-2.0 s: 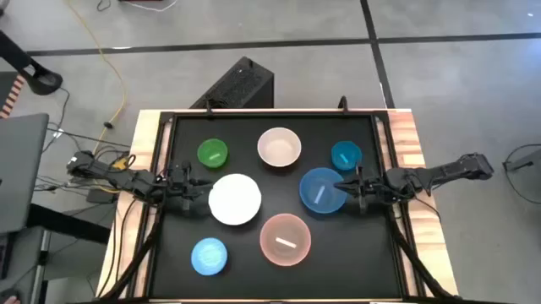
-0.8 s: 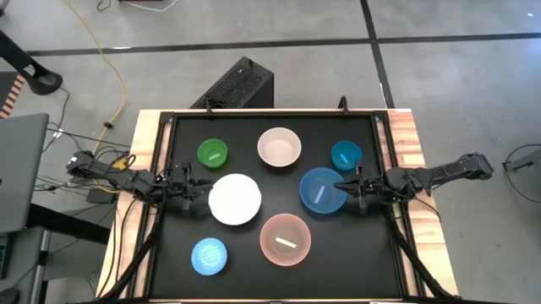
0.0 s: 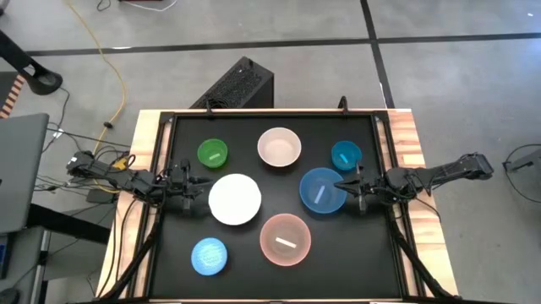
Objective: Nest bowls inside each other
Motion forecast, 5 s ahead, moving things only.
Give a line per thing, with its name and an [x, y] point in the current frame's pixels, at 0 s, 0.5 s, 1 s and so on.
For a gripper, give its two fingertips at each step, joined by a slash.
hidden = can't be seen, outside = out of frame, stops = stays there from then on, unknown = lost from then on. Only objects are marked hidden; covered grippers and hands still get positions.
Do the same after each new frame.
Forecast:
translucent pink bowl: [285, 240] [285, 240] [285, 240] [285, 240] [283, 239] [282, 237] [276, 235] [239, 204] [233, 200] stops
left gripper: [212, 180]/[212, 182] [206, 161]/[208, 165] [205, 157]/[208, 163] stops
right gripper: [334, 183]/[334, 186] [339, 161]/[337, 165] [313, 184]/[314, 189] [287, 206]/[290, 214] [284, 207]/[286, 213] [281, 208]/[282, 212] [272, 207]/[273, 209] [237, 177]/[237, 180] [234, 176]/[234, 178] [238, 175]/[238, 178] [237, 171]/[238, 178]

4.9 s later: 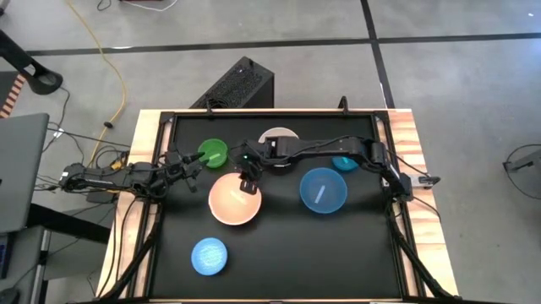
large translucent blue bowl: [323, 190] [323, 190] [323, 190] [323, 190] [323, 190] [323, 190] [323, 190] [323, 190] [315, 189] [285, 180] [248, 195]
right gripper: [238, 171]/[239, 177] [234, 172]/[235, 180] [237, 164]/[238, 171] [265, 161]/[266, 169] [305, 164]/[308, 171] [320, 170]/[324, 176] [323, 170]/[328, 177] [326, 170]/[328, 174] [322, 167]/[323, 170] [297, 159]/[298, 161] [254, 171]/[255, 174]

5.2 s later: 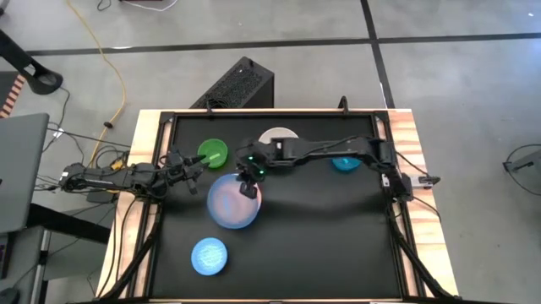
right gripper: [238, 177]/[238, 179] [239, 171]/[240, 173] [240, 173]/[241, 177] [238, 166]/[238, 174] [235, 169]/[236, 178] [233, 172]/[234, 181] [233, 175]/[233, 184] [242, 176]/[242, 186] [249, 173]/[249, 183] [270, 143]/[269, 151] [290, 130]/[287, 137]

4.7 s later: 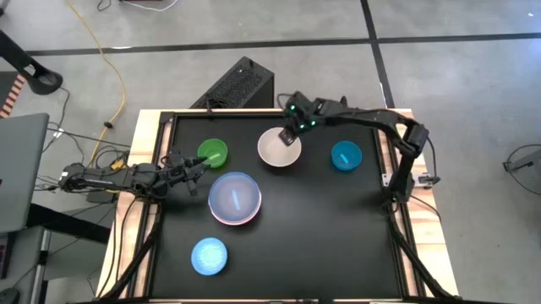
opaque pale pink bowl: [279, 147] [279, 147] [279, 147] [279, 142] [255, 156] [243, 175] [233, 192] [234, 197] stops
right gripper: [284, 128]/[281, 136] [293, 131]/[290, 139] [292, 133]/[291, 137] [290, 126]/[289, 128] [266, 136]/[265, 139] [251, 154]/[250, 157] [238, 170]/[238, 173] [238, 171]/[238, 175] [237, 164]/[236, 172] [235, 172]/[234, 181] [234, 170]/[234, 179]

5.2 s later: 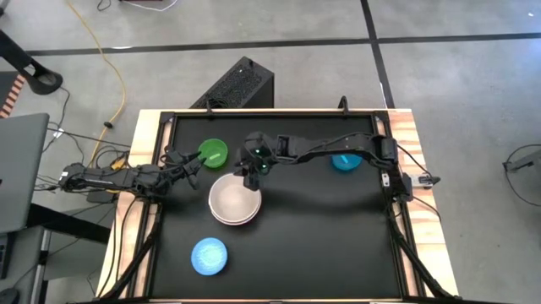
small light blue bowl: [209, 257] [209, 257] [209, 257] [209, 257] [209, 257] [209, 257] [208, 257] [207, 256] [212, 232] [231, 187] [234, 195]
left gripper: [201, 151]/[206, 158] [202, 153]/[207, 160] [207, 169]/[208, 176] [208, 206]/[206, 213] [207, 234]/[202, 241] [207, 243]/[201, 251] [204, 240]/[199, 246] [201, 238]/[199, 240] [206, 214]/[204, 215] [224, 169]/[222, 171] [228, 178]/[226, 179]
right gripper: [234, 165]/[233, 174] [246, 165]/[246, 173] [276, 167]/[277, 176] [288, 182]/[289, 192] [290, 190]/[291, 200] [288, 192]/[290, 202] [289, 193]/[290, 203] [289, 193]/[290, 203] [289, 193]/[290, 203] [289, 196]/[291, 207] [291, 202]/[292, 212]

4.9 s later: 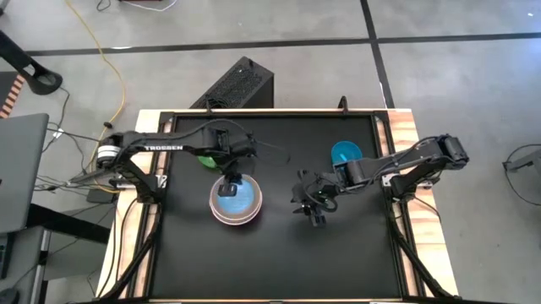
small green bowl: [212, 153] hidden hidden hidden [212, 153] [212, 153] [212, 153] [212, 154] [212, 156] [218, 165] [229, 185]
left gripper: [228, 177]/[226, 179] [229, 178]/[226, 181] [229, 179]/[226, 182] [229, 178]/[225, 183] [220, 162]/[217, 170] [207, 138]/[208, 146] [203, 131]/[206, 137] [205, 137]/[207, 141] [208, 143]/[209, 146] [212, 149]/[212, 152] [222, 169]/[221, 171]

